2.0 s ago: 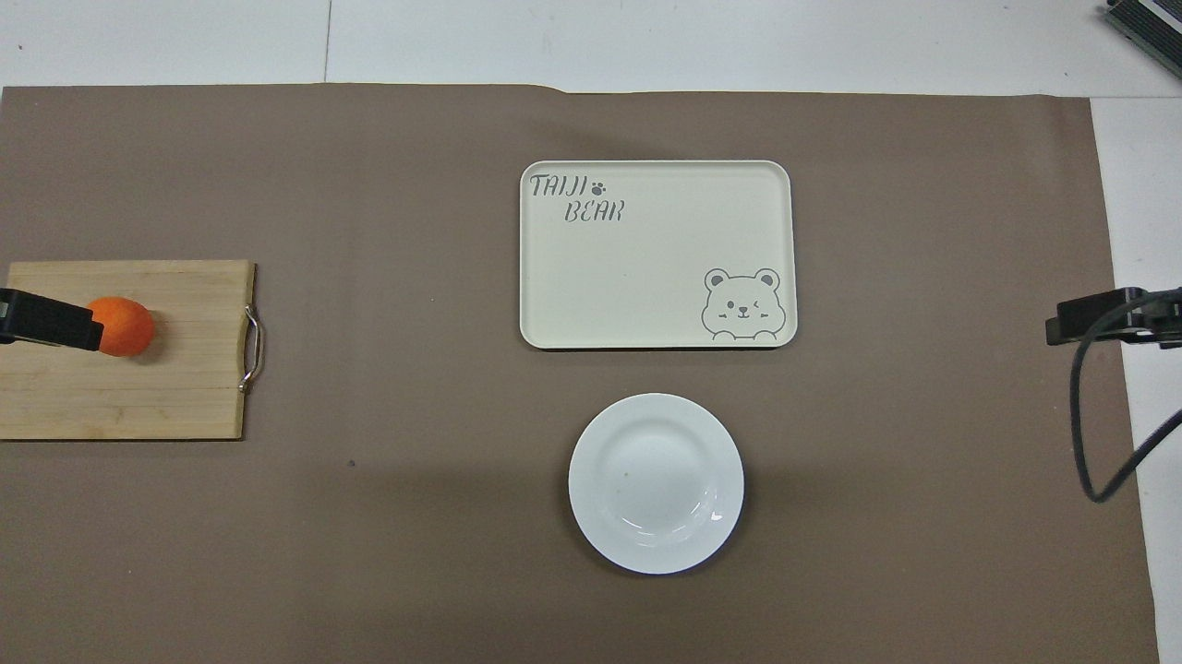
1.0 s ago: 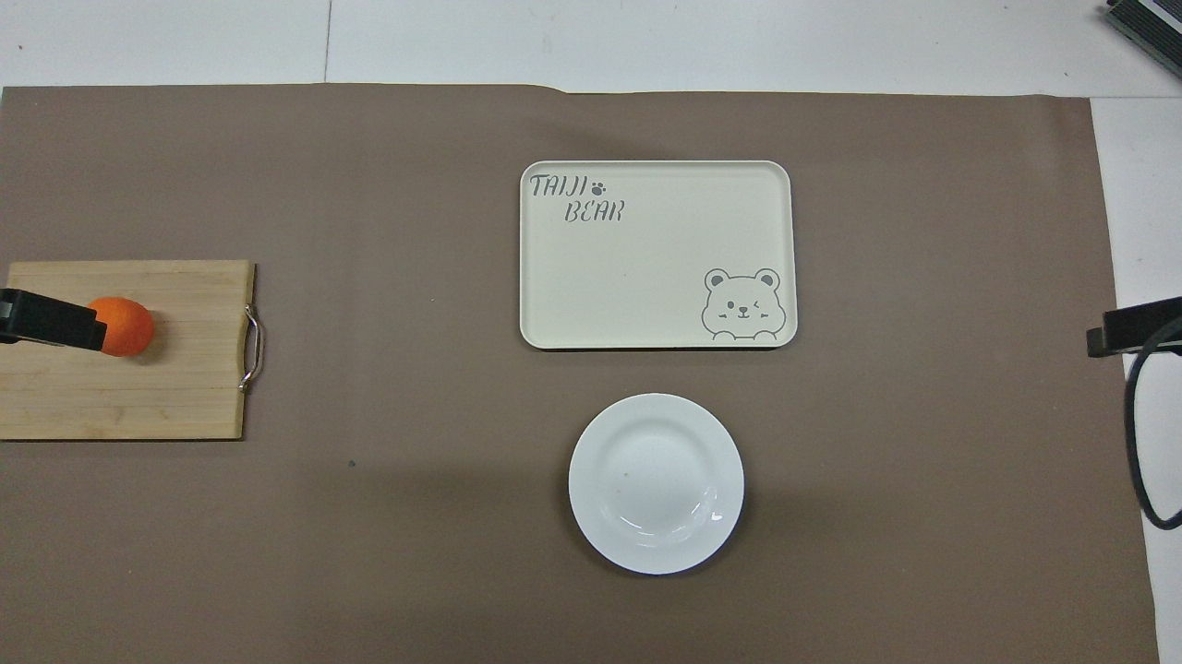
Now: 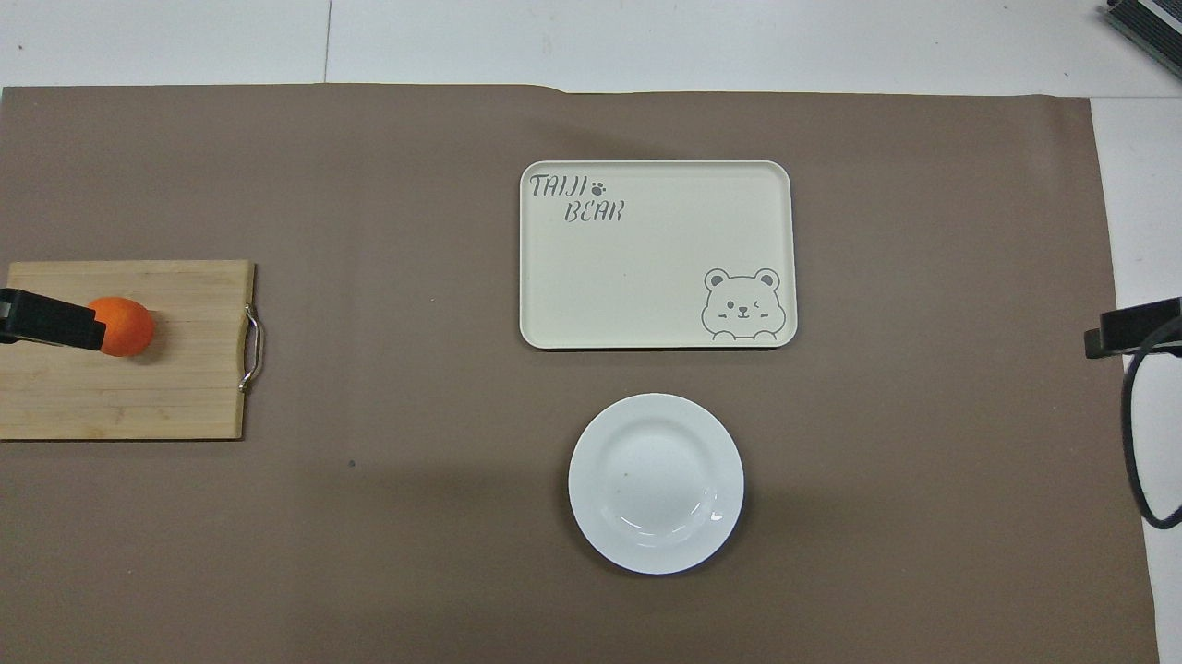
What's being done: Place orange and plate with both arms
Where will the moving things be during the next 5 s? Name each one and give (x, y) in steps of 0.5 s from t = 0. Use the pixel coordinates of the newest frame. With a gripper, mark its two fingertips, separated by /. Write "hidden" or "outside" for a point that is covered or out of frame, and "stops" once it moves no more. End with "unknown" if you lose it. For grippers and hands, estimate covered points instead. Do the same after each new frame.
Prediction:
robot's left gripper: (86, 336)/outside (86, 336)/outside (86, 336)/outside (88, 336)/outside (96, 336)/outside (81, 307)/outside (70, 291)/outside (122, 296)/(39, 272) (120, 309)/(48, 284) (140, 323)/(74, 300) (135, 337)/(84, 322)
robot's right gripper: outside/(1097, 344) outside/(1096, 346) outside/(1096, 346) outside/(1096, 346) outside/(1096, 346) outside/(1096, 346) outside/(1096, 346) outside/(1090, 347) (1120, 347)/(1026, 342) (1114, 342)/(1018, 340) (1165, 354)/(1054, 359)

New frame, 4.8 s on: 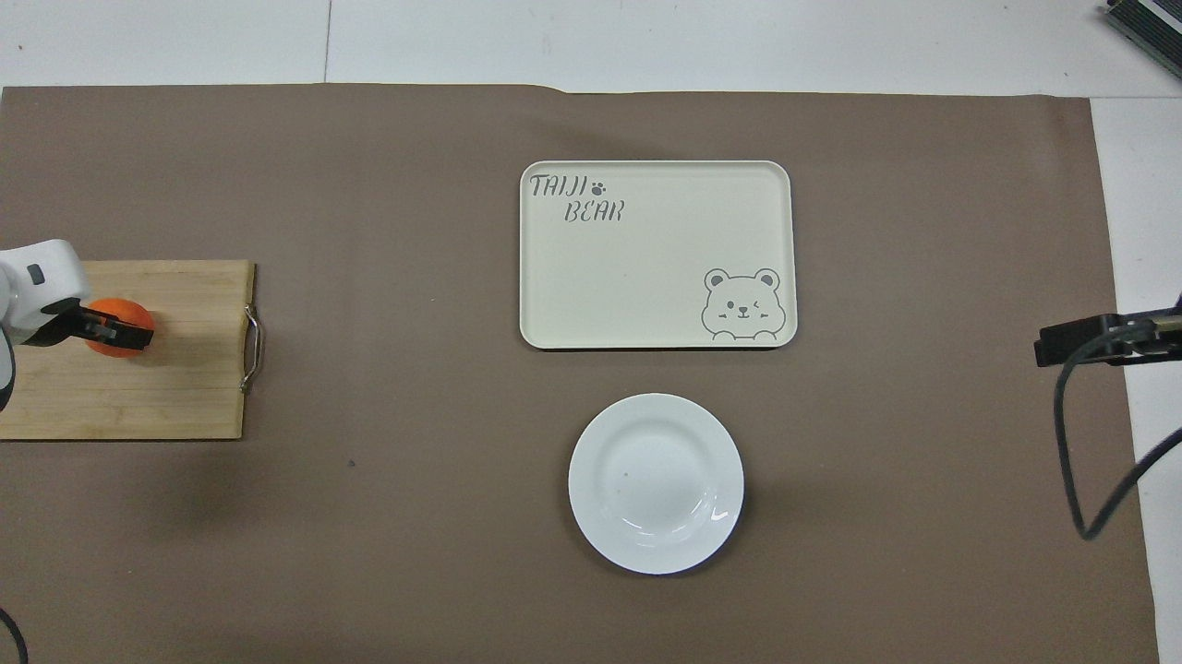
orange: (118, 326) (144, 318) (318, 344) (469, 367) hidden hidden hidden (656, 476) stops
robot's left gripper: (141, 335)/(85, 317) (157, 321)/(106, 301) (342, 330)/(297, 298) (523, 390)/(478, 356) (637, 450)/(592, 417) (673, 492)/(628, 457) (671, 488)/(613, 445) (572, 420)/(503, 389) (411, 341)/(334, 316) (241, 304)/(144, 277) (140, 297)/(34, 269)
robot's right gripper: (1155, 347)/(1045, 351) (1164, 355)/(1053, 358) (1180, 356)/(1068, 357) (1179, 356)/(1068, 357) (1179, 356)/(1068, 357) (1179, 356)/(1068, 357) (1179, 356)/(1068, 357) (1180, 383)/(1069, 384) (1155, 382)/(1047, 385) (965, 352)/(889, 345) (856, 349)/(796, 340)

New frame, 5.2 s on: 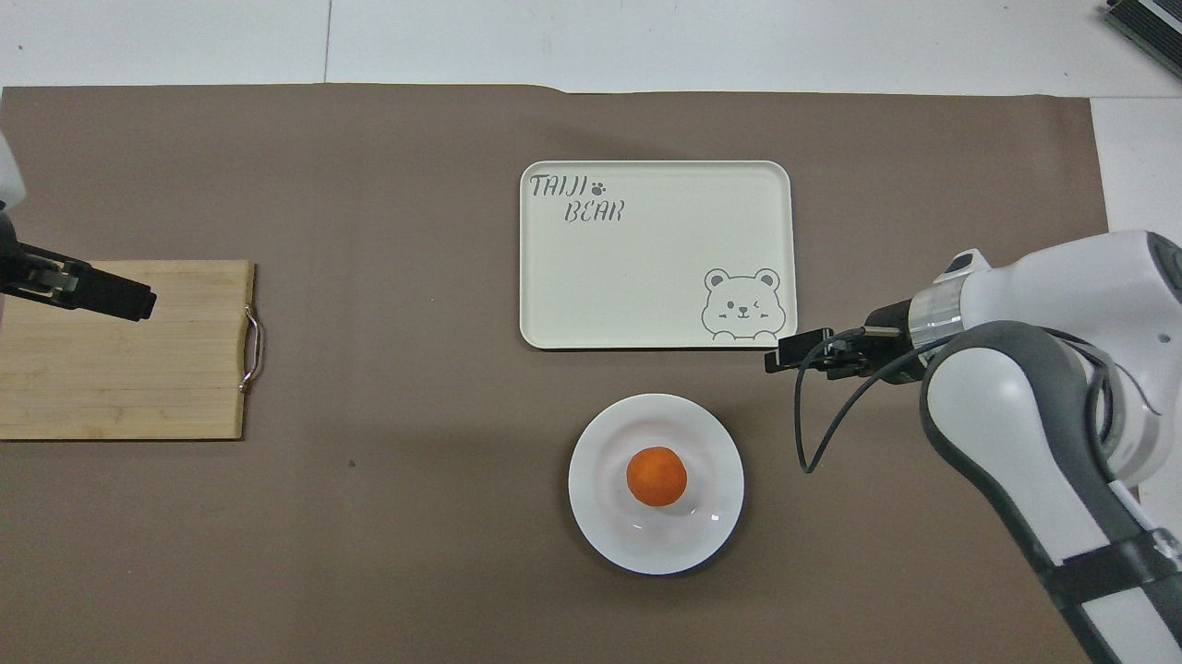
orange: (656, 476) (656, 476) (656, 476) (656, 476) (650, 475) (626, 461) (600, 427) (598, 367) (597, 296) (598, 203) (581, 206)
white plate: (656, 483) (656, 483) (656, 483) (656, 483) (651, 483) (638, 475) (641, 444) (642, 380) (645, 293) (637, 217) (621, 213)
robot's right gripper: (826, 369)/(770, 362) (777, 408)/(730, 404) (745, 436)/(703, 431) (741, 454)/(700, 447) (718, 465)/(688, 461) (701, 463)/(696, 462) (705, 423)/(702, 423) (706, 366)/(702, 366) (717, 279)/(713, 278) (705, 211)/(702, 209) (685, 209)/(682, 208)

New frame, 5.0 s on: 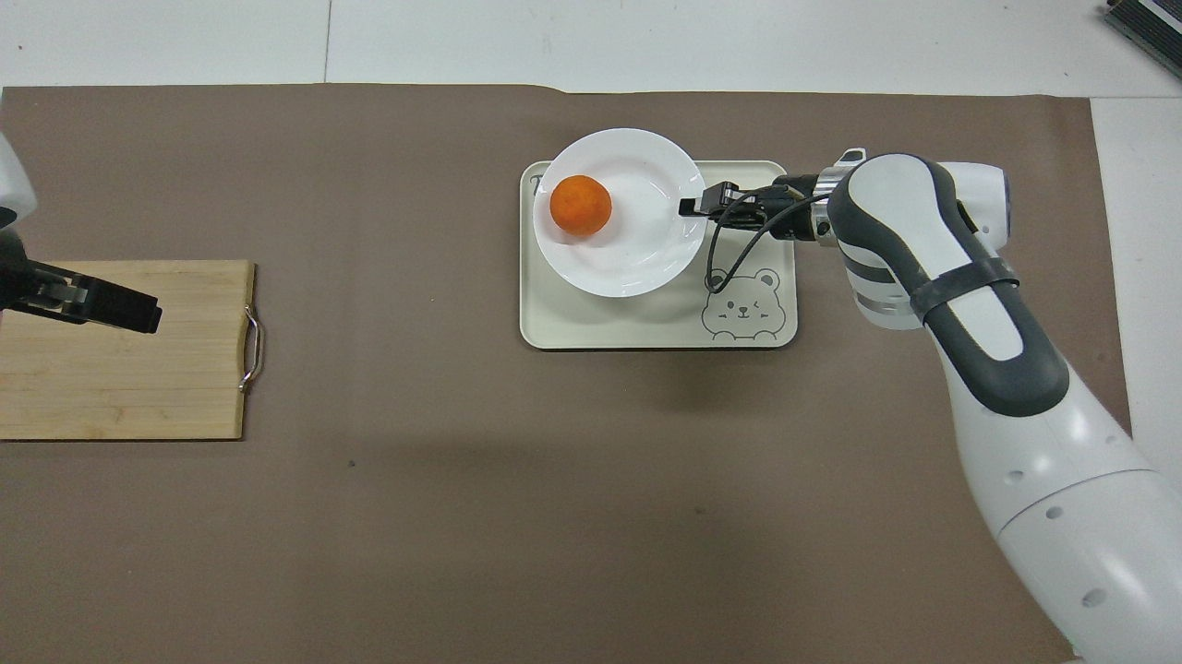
orange: (580, 205) (602, 231) (616, 248) stops
white plate: (621, 212) (640, 230) (650, 237) stops
robot's right gripper: (685, 209)/(682, 207) (697, 225)/(694, 224) (715, 232)/(708, 230) (785, 217)/(736, 215) (855, 200)/(795, 204) (913, 239)/(843, 221) (1023, 297)/(947, 265) (1119, 311)/(1028, 285) outside/(1079, 311) outside/(1087, 342) outside/(1073, 347)

